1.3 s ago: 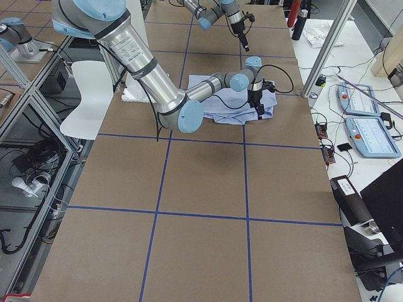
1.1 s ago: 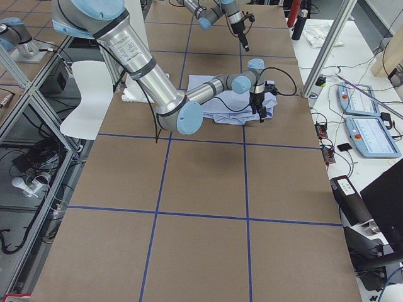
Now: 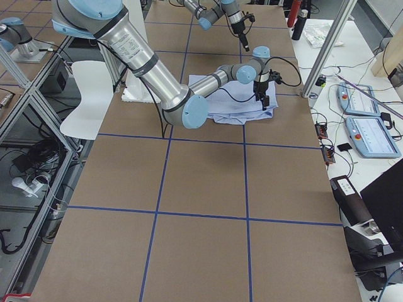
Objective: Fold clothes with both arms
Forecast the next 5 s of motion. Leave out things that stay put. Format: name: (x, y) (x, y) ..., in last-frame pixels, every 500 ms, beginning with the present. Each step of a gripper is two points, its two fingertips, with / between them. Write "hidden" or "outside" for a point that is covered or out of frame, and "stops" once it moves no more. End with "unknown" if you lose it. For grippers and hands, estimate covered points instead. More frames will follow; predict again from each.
robot's left gripper: (246, 48)/(248, 52) (246, 48)/(248, 52) (246, 49)/(248, 52) (245, 49)/(248, 52) (244, 49)/(247, 52) (228, 57)/(231, 59) (200, 64)/(203, 66) (190, 73)/(193, 76) (190, 76)/(193, 80) (190, 79)/(192, 82) (193, 79)/(193, 79)
robot's right gripper: (258, 102)/(264, 111) (251, 103)/(257, 112) (248, 108)/(254, 117) (250, 116)/(256, 124) (250, 116)/(257, 126) (241, 103)/(245, 115) (226, 88)/(226, 103) (218, 84)/(217, 99) (216, 85)/(215, 100) (216, 86)/(215, 101) (213, 85)/(212, 100)

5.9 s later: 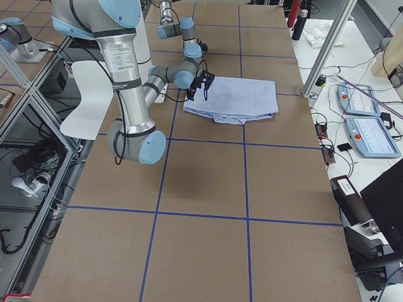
robot's right gripper: (200, 89)/(193, 100) (194, 96)/(186, 106) (191, 100)/(182, 108) (193, 98)/(184, 107) (194, 102)/(184, 110) (193, 102)/(184, 110) (192, 104)/(183, 111) (191, 104)/(182, 111) (191, 104)/(185, 109) (189, 106)/(188, 106) (189, 102)/(188, 102)

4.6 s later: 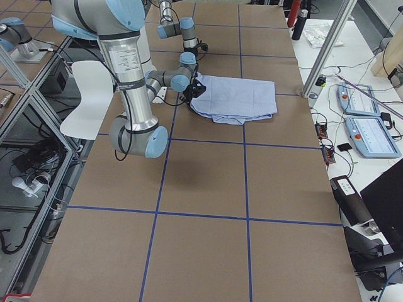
light blue shirt: (231, 99) (229, 98) (219, 95) (207, 91) (201, 89) (198, 87) (195, 86) (195, 86) (196, 87) stops
robot's left gripper: (196, 77)/(196, 77) (194, 72)/(194, 72) (185, 63)/(185, 63) (173, 54)/(173, 54) (162, 39)/(162, 39) (164, 35)/(164, 35) (174, 41)/(174, 41) (182, 46)/(182, 46) (195, 51)/(195, 51) (202, 56)/(203, 56) (207, 59)/(207, 59)
robot's right gripper: (189, 105)/(189, 105) (188, 101)/(187, 102) (177, 95)/(176, 96) (166, 81)/(166, 82) (166, 66)/(166, 66) (171, 64)/(170, 64) (181, 69)/(181, 70) (190, 77)/(189, 78) (197, 80)/(196, 80) (203, 84)/(203, 84) (208, 91)/(207, 91)

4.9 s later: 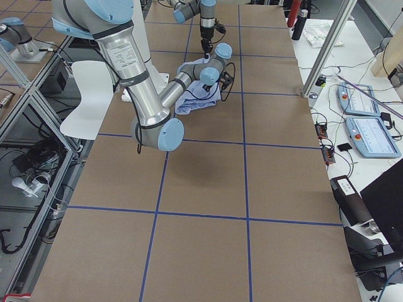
robot's left gripper: (206, 59)/(206, 59) (209, 63)/(210, 63) (211, 64)/(211, 64) (211, 64)/(211, 64) (212, 65)/(212, 65) (213, 59)/(217, 63) (217, 48)/(223, 53) (219, 44)/(225, 49) (219, 44)/(225, 49) (219, 44)/(225, 49) (227, 36)/(232, 41)
robot's right gripper: (207, 90)/(207, 91) (210, 91)/(209, 91) (213, 89)/(213, 90) (216, 92)/(215, 92) (217, 91)/(216, 92) (223, 83)/(217, 91) (218, 77)/(211, 87) (214, 84)/(210, 95) (226, 88)/(223, 99) (235, 88)/(234, 99) (249, 91)/(249, 102)

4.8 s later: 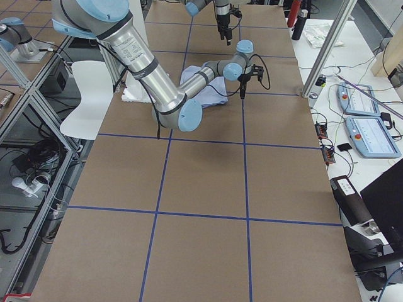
robot's left gripper: (223, 40)/(228, 45) (233, 26)/(236, 31) (241, 1)/(240, 8) outside outside outside outside outside stops
robot's right gripper: (244, 88)/(242, 99) (256, 97)/(257, 109) (262, 113)/(266, 126) (256, 147)/(264, 164) (248, 172)/(253, 192) (238, 183)/(242, 205) (230, 188)/(232, 210) (226, 190)/(227, 212) (222, 193)/(222, 215) (211, 199)/(210, 222) (211, 199)/(210, 221)

